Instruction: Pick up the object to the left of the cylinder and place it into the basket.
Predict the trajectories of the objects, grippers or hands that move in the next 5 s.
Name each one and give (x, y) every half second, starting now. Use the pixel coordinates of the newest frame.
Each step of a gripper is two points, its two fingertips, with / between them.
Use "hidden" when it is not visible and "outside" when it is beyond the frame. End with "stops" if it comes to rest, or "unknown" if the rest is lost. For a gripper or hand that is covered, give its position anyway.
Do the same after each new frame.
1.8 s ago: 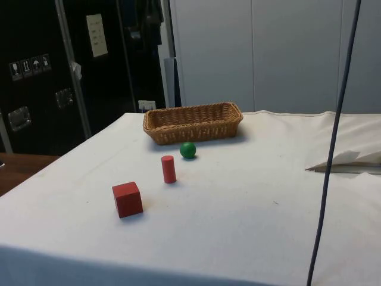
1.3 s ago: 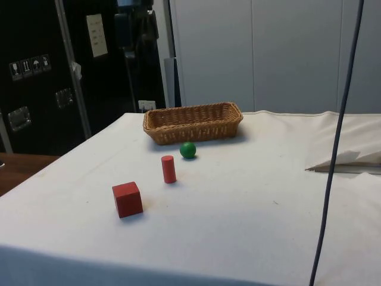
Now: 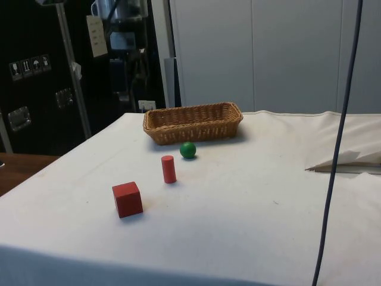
red cube: (127, 200) (127, 200) (127, 200) (127, 200) (127, 200) (127, 200) (127, 199) (127, 198) (127, 193) (123, 176) (121, 157)
robot gripper: (125, 111)/(141, 98) (126, 125)/(138, 110) (125, 142)/(134, 125) (123, 161)/(128, 142) (120, 182)/(123, 159) (119, 200)/(122, 174) (124, 203)/(125, 180) (127, 204)/(126, 186) (126, 200)/(126, 186) (122, 182)/(123, 169) (120, 163)/(121, 151)

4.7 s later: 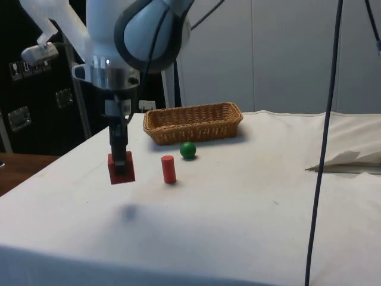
red cube: (121, 167) (121, 151) (127, 141) (134, 127) (139, 114) (147, 103) (157, 98) (169, 98) (179, 100) (184, 104) (188, 109)
robot gripper: (120, 173)/(121, 161) (120, 156)/(121, 145) (127, 145)/(128, 135) (133, 131)/(134, 122) (139, 118)/(140, 109) (147, 107)/(148, 99) (157, 102)/(158, 94) (169, 102)/(168, 94) (180, 104)/(179, 96) (185, 108)/(184, 100) (189, 113)/(187, 105)

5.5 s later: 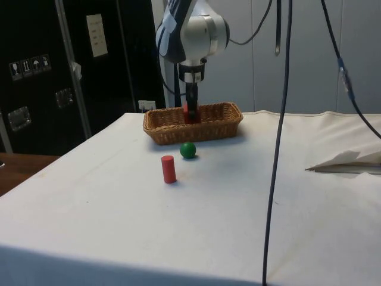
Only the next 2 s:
robot gripper: (192, 118)/(191, 110) (193, 120)/(192, 111) (193, 122)/(192, 113) (190, 119)/(190, 109) (184, 111)/(186, 101)

